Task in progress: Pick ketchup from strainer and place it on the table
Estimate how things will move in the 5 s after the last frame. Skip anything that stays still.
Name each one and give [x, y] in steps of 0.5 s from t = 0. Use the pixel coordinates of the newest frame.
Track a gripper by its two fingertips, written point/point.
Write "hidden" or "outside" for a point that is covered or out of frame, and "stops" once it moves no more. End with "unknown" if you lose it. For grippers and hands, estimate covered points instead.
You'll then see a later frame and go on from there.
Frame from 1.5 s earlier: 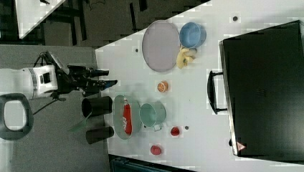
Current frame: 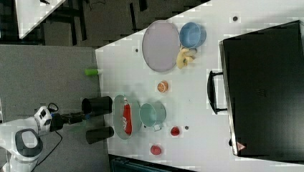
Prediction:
red ketchup bottle: [127, 117] [127, 117] [127, 117] [127, 117] [116, 114] [102, 110] [88, 106] [105, 90] [124, 73] [142, 76] [158, 87]
black robot gripper: [92, 115]/[87, 115] [100, 121]/[95, 121] [117, 121]/[112, 121] [128, 122]/[123, 121] [119, 120]/[114, 119] [106, 117]/[100, 116] [92, 114]/[87, 112] [109, 100]/[103, 97] [128, 84]/[121, 80] [144, 85]/[138, 80] [159, 93]/[153, 88]

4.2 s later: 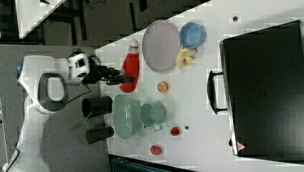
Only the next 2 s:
red ketchup bottle: [131, 68] [147, 79] [163, 91] [178, 100] [179, 95]
black robot gripper: [134, 79]/[127, 74] [149, 87]/[143, 83] [164, 95]/[158, 91] [175, 100]/[168, 95] [155, 85]/[142, 76]

